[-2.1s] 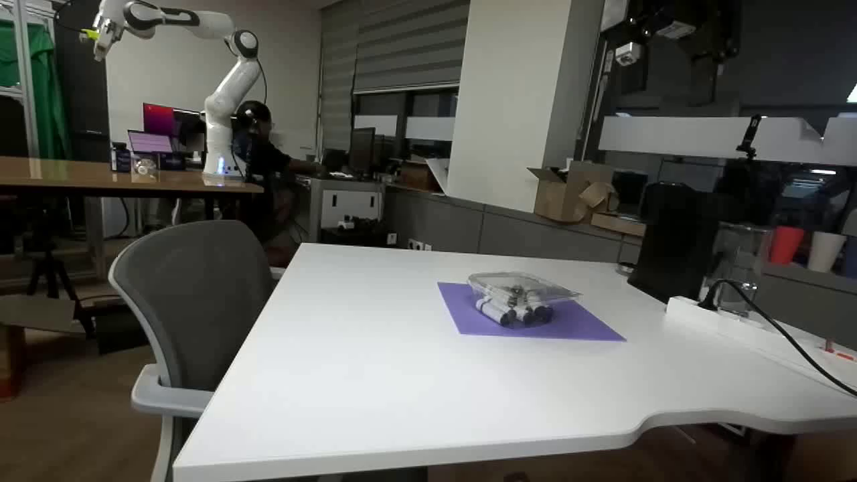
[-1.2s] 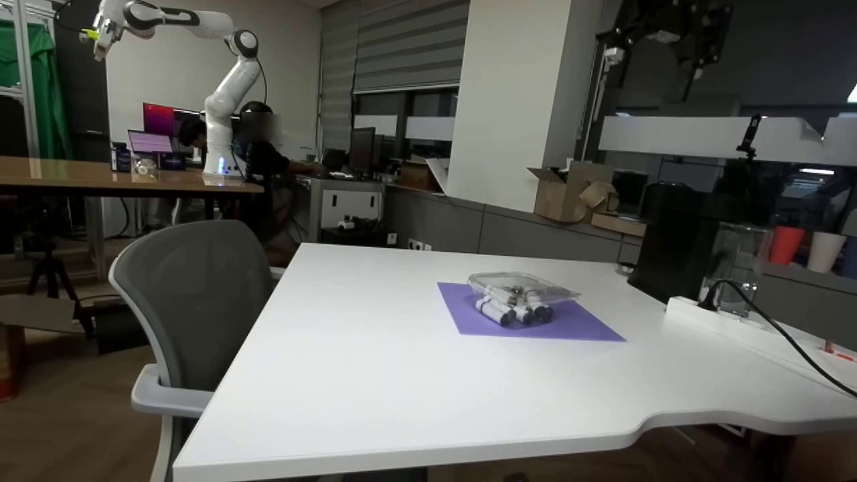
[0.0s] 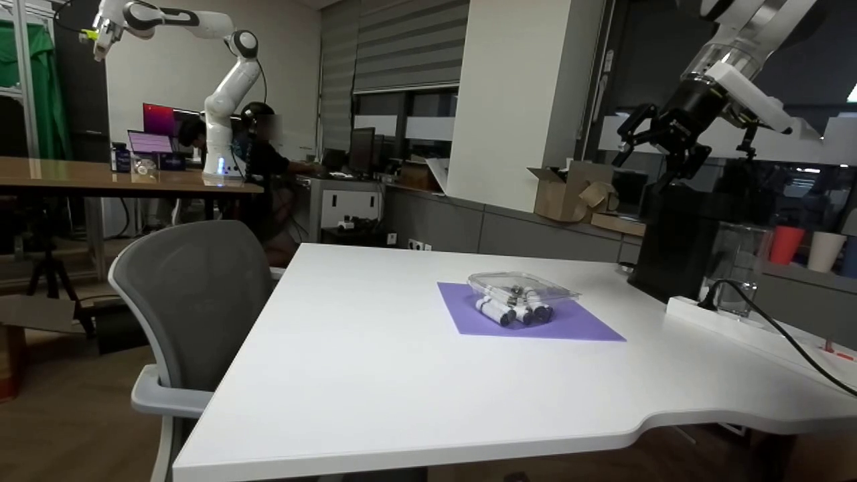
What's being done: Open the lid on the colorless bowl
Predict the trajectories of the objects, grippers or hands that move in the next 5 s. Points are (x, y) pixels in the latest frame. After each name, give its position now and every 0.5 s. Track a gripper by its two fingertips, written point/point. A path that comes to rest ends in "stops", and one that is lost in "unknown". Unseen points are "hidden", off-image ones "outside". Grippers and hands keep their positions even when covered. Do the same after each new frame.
gripper: (654, 191)/(618, 167) (652, 194)/(617, 170) (629, 234)/(603, 204) (595, 279)/(575, 244) (571, 307)/(552, 271) (565, 301)/(548, 267) (564, 291)/(547, 258) (560, 283)/(544, 251) stops

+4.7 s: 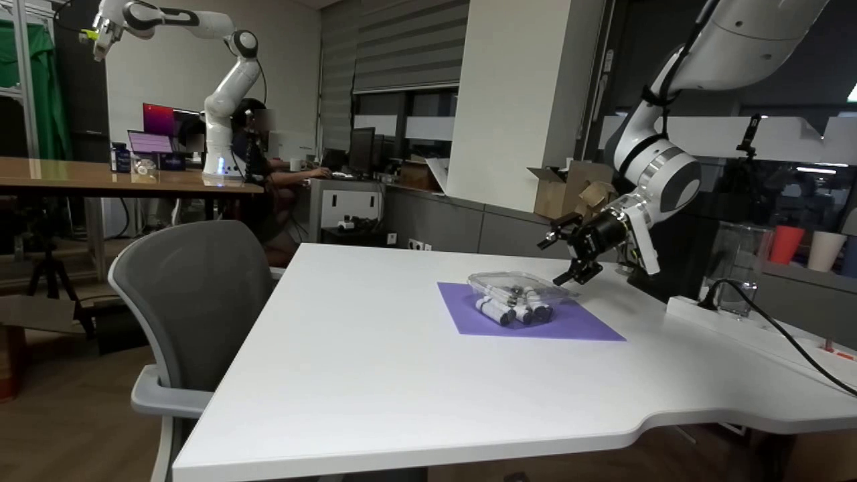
gripper: (556, 283)/(541, 251) (556, 282)/(542, 251) (558, 282)/(544, 251) (558, 281)/(544, 251) (558, 282)/(544, 253) (558, 284)/(543, 255) (558, 286)/(543, 256) (555, 286)/(541, 256) (553, 284)/(541, 252) (549, 264)/(543, 228) (549, 263)/(543, 227)

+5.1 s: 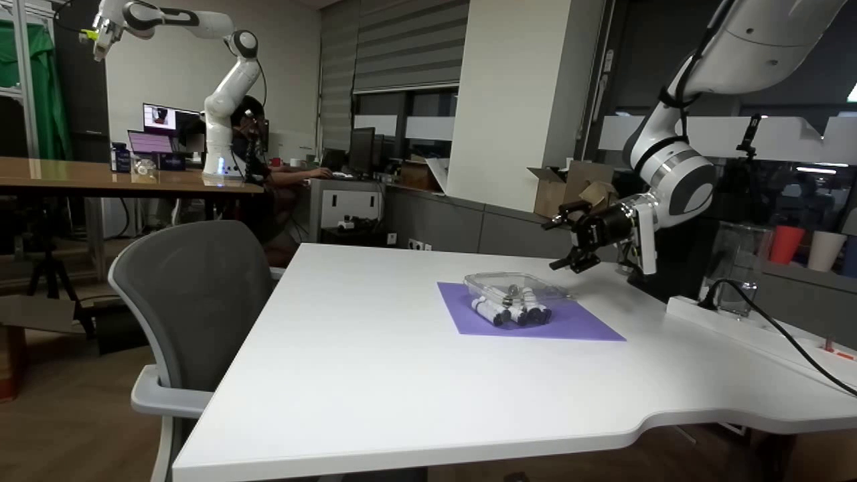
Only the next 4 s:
clear plastic lid: (518, 285) (518, 285) (518, 285) (518, 285) (518, 284) (510, 262) (501, 241) (469, 274) (467, 277)
gripper: (551, 266)/(544, 231) (565, 281)/(554, 246) (573, 295)/(562, 258) (576, 295)/(564, 257) (573, 289)/(564, 251) (558, 265)/(558, 227) (527, 247)/(533, 210) (499, 237)/(504, 207) (502, 232)/(500, 205)

